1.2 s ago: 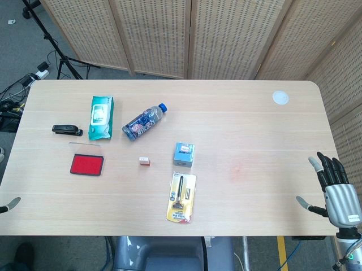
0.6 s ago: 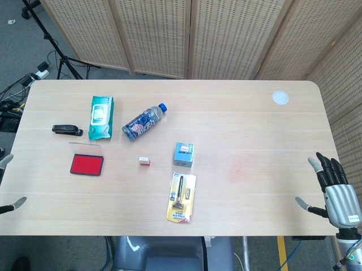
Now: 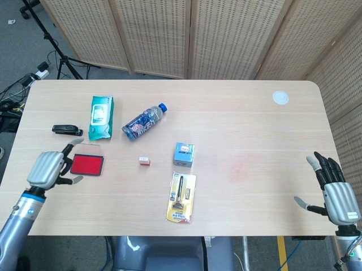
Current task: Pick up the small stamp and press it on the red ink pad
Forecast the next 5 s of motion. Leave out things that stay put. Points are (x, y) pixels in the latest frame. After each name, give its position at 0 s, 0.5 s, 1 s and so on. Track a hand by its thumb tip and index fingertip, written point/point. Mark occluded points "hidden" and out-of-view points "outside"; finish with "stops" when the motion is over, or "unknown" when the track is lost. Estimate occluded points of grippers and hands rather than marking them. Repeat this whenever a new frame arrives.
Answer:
small white and red stamp: (145, 161) (145, 161) (145, 161) (145, 161) (145, 161) (145, 161) (145, 161) (145, 161) (138, 157) (115, 153) (85, 160)
left robot hand: (83, 177)/(83, 139) (123, 170)/(126, 148) (139, 165)/(143, 150) (143, 164)/(145, 152) (144, 163)/(145, 154) (144, 162)/(145, 154) (145, 162)/(145, 156) (145, 160)/(145, 155) (136, 157)/(137, 152) (111, 154)/(113, 149) (81, 161)/(83, 156)

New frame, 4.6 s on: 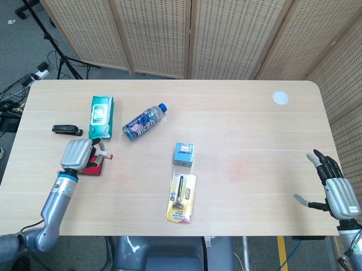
small white and red stamp: (106, 155) (80, 161) (81, 160) (82, 162) (83, 163) (83, 163) (82, 161) (98, 165) (108, 167) (112, 170) (113, 171)
left robot hand: (102, 156)/(103, 151) (76, 162)/(78, 157) (78, 161)/(79, 156) (79, 163)/(81, 158) (81, 164)/(82, 159) (82, 164)/(83, 159) (80, 163)/(81, 158) (95, 166)/(97, 160) (105, 168)/(108, 162) (109, 170)/(111, 165) (110, 171)/(112, 167)

